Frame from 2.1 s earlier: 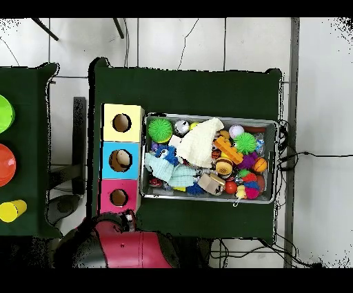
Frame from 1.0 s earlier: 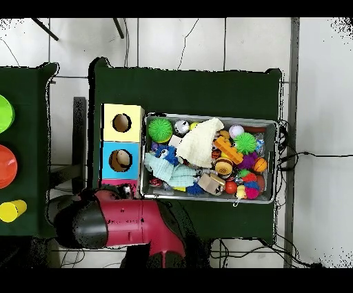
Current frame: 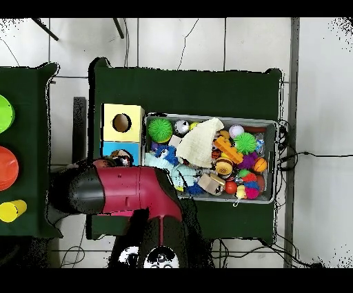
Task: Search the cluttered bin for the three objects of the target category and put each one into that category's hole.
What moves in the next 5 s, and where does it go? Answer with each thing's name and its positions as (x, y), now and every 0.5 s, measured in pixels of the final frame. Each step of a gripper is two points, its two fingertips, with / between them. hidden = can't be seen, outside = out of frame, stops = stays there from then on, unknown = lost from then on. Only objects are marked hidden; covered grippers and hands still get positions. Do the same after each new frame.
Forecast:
gripper: (114, 157)/(127, 155) (118, 144)/(131, 141) (128, 134)/(141, 132) (154, 131)/(167, 131) (163, 128)/(177, 128) (158, 127)/(171, 127) (155, 130)/(169, 130) (161, 138)/(174, 138) (162, 141)/(175, 140) (158, 140)/(171, 139) (163, 137)/(176, 136)

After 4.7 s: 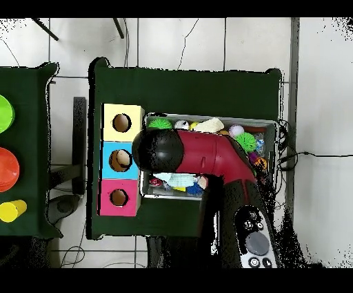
gripper: (158, 139)/(171, 138) (168, 136)/(181, 136) (173, 136)/(186, 135) (174, 137)/(187, 136) (174, 140)/(186, 139) (175, 140)/(187, 139) (173, 141)/(184, 139) (170, 144)/(181, 142) (166, 150)/(177, 148) (164, 158)/(174, 156) (164, 162)/(175, 160)

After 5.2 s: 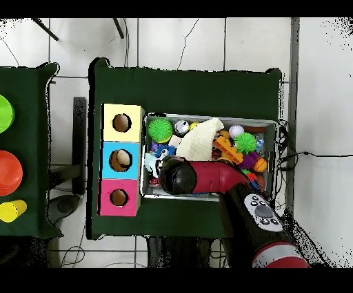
gripper: (165, 162)/(175, 160) (167, 162)/(177, 160) (171, 161)/(182, 159) (178, 159)/(190, 157) (183, 148)/(195, 147) (184, 139)/(197, 137) (178, 141)/(190, 139) (170, 144)/(181, 142) (169, 146)/(180, 144) (174, 141)/(185, 140) (175, 139)/(186, 137)

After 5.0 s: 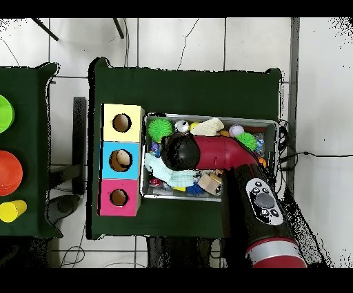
gripper: (175, 139)/(186, 137) (175, 139)/(186, 137) (177, 139)/(188, 137) (183, 138)/(194, 137) (184, 138)/(195, 137) (184, 138)/(195, 137) (179, 138)/(190, 137) (179, 138)/(189, 137) (183, 137)/(193, 136) stops

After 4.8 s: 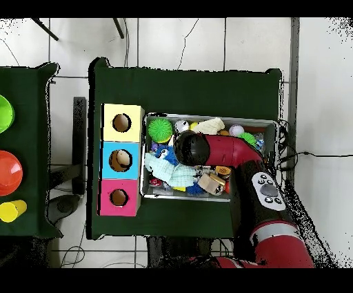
gripper: (184, 137)/(195, 136) (184, 137)/(195, 136) (184, 138)/(194, 137) (184, 138)/(194, 137) (186, 138)/(193, 137) (191, 135)/(191, 135) (191, 135)/(191, 135) (191, 136)/(191, 136) (191, 137)/(191, 137) (192, 135)/(192, 135) (189, 132)/(189, 132)

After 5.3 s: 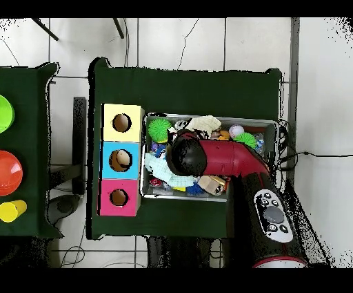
cream cloth: (195, 139) (195, 139) (195, 139) (195, 139) (194, 139) (193, 138) (188, 136) (182, 134) (177, 134) (175, 134) (174, 135)
gripper: (189, 132)/(189, 132) (189, 132)/(189, 132) (189, 132)/(189, 132) (189, 133)/(189, 133) (189, 135)/(189, 135) (190, 134)/(190, 134) (191, 131)/(191, 131) (188, 131)/(188, 131) (185, 133)/(185, 133) (183, 133)/(183, 133) (182, 135)/(182, 135)

